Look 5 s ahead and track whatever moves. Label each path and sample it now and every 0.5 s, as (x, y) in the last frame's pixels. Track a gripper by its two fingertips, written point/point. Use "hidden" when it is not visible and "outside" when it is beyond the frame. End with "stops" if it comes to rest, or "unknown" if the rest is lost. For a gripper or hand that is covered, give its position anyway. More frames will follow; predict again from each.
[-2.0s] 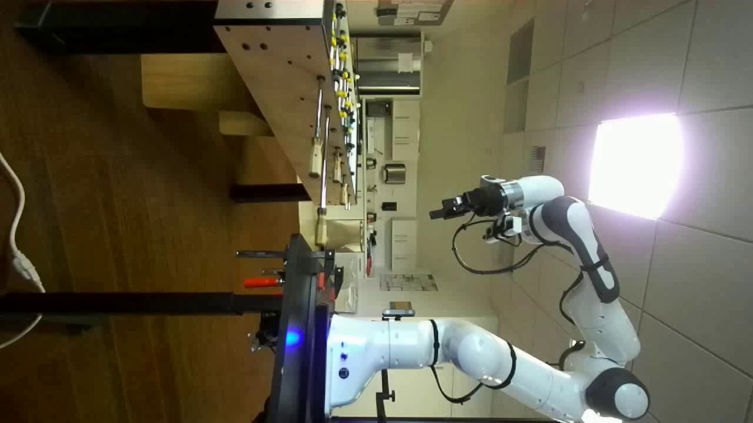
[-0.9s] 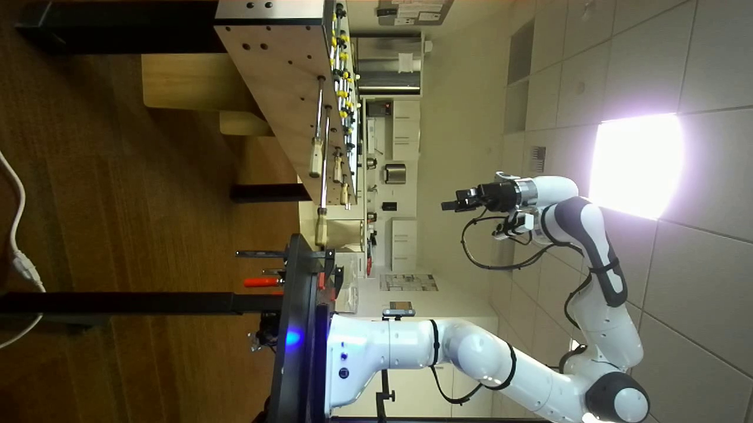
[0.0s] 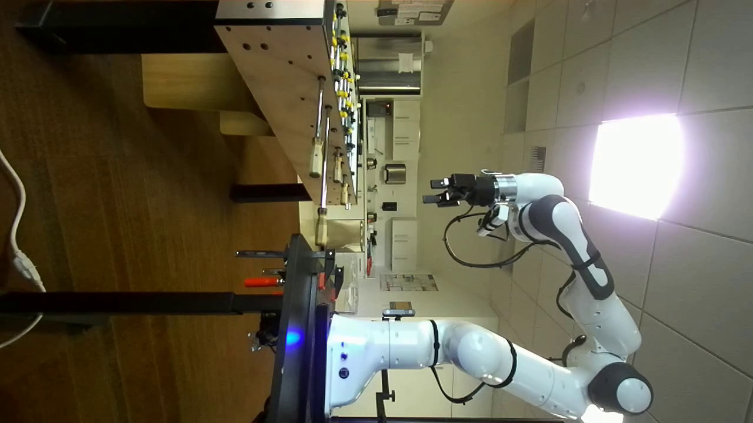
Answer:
gripper: (423, 197)/(431, 184) (401, 195)/(406, 182) (391, 192)/(396, 185) (381, 182)/(385, 174) (369, 174)/(371, 165) (360, 175)/(360, 167) (353, 172)/(353, 164) (343, 171)/(342, 163) (336, 168)/(333, 159) (329, 166)/(325, 157) (322, 166)/(317, 158)

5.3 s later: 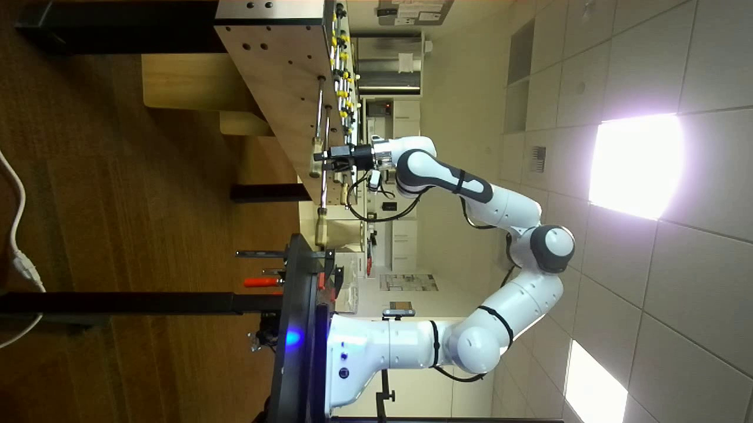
wooden foosball rod handle: (316, 157) (316, 157) (316, 157) (316, 155) (316, 153) (317, 143) (319, 123) (320, 111) stops
gripper: (319, 167)/(314, 158) (315, 170)/(310, 161) (311, 168)/(308, 164) (311, 167)/(309, 162) (312, 165)/(309, 161) (313, 154)/(310, 149) (314, 134)/(311, 128) (315, 118)/(312, 111) (315, 118)/(312, 112) (315, 118)/(312, 111) (349, 83)/(346, 68)

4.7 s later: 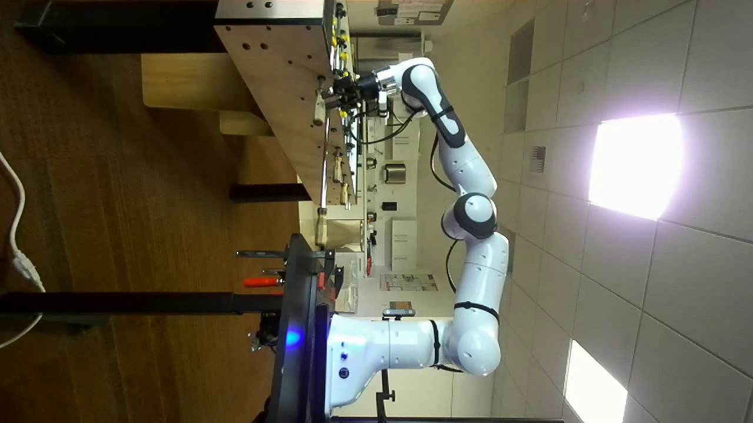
gripper: (327, 104)/(323, 95) (369, 73)/(368, 56) (412, 82)/(415, 65) (439, 91)/(446, 71) (449, 111)/(459, 91) (454, 137)/(464, 120) (453, 168)/(459, 154) (438, 211)/(445, 200) (424, 250)/(430, 244) (427, 263)/(435, 260) (410, 244)/(417, 241)

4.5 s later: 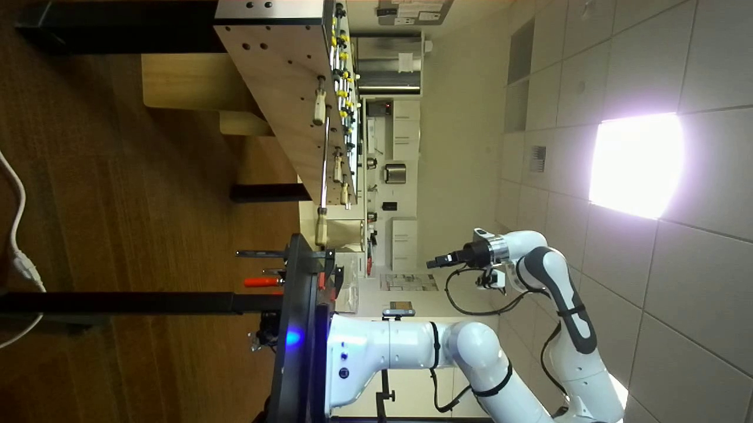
gripper: (427, 263)/(436, 260) (412, 246)/(419, 243) (390, 233)/(395, 228) (379, 230)/(381, 225) (371, 233)/(373, 227) (364, 237)/(365, 231) (360, 232)/(361, 226) (351, 227)/(351, 220) (344, 227)/(343, 220) (334, 227)/(332, 220) (326, 229)/(325, 221)

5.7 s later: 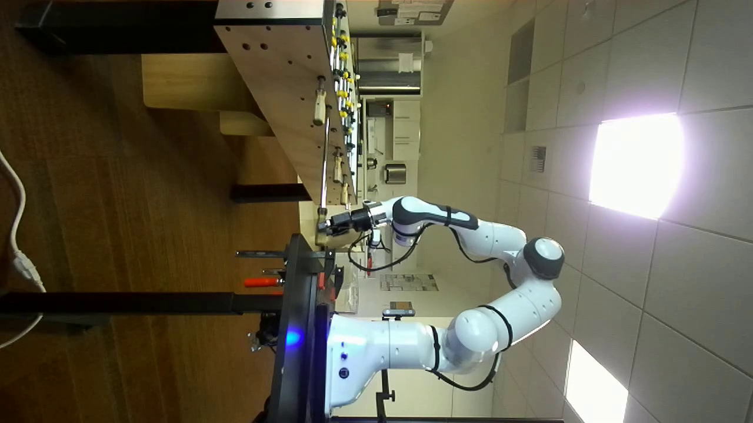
wooden foosball rod handle: (321, 229) (321, 228) (321, 225) (322, 212) (324, 192) (325, 173) (325, 157) (326, 145) (327, 135) stops
gripper: (320, 234)/(319, 228) (316, 234)/(316, 231) (318, 230)/(317, 228) (320, 216)/(319, 213) (321, 195)/(320, 192) (322, 176)/(321, 173) (323, 161)/(322, 157) (324, 148)/(322, 143) (325, 138)/(323, 133) (326, 136)/(323, 130) (344, 106)/(341, 92)

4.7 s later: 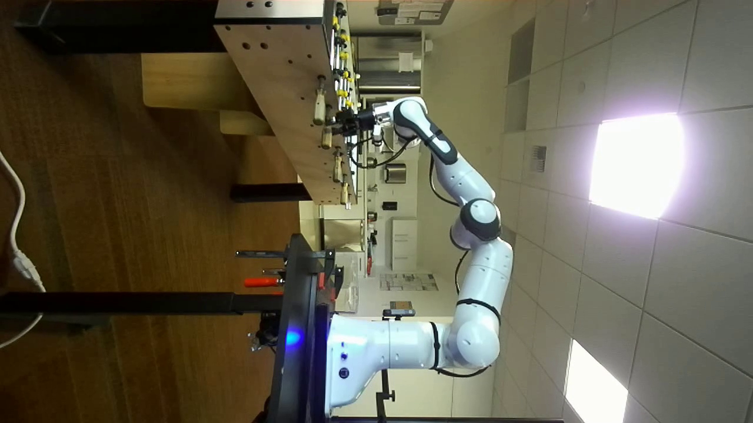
gripper: (330, 132)/(326, 124) (355, 95)/(353, 80) (397, 90)/(399, 72) (437, 102)/(443, 84) (452, 120)/(461, 104) (441, 123)/(449, 106) (418, 128)/(424, 110) (405, 131)/(409, 113) (390, 133)/(392, 115) (378, 128)/(379, 110) (369, 123)/(369, 105)

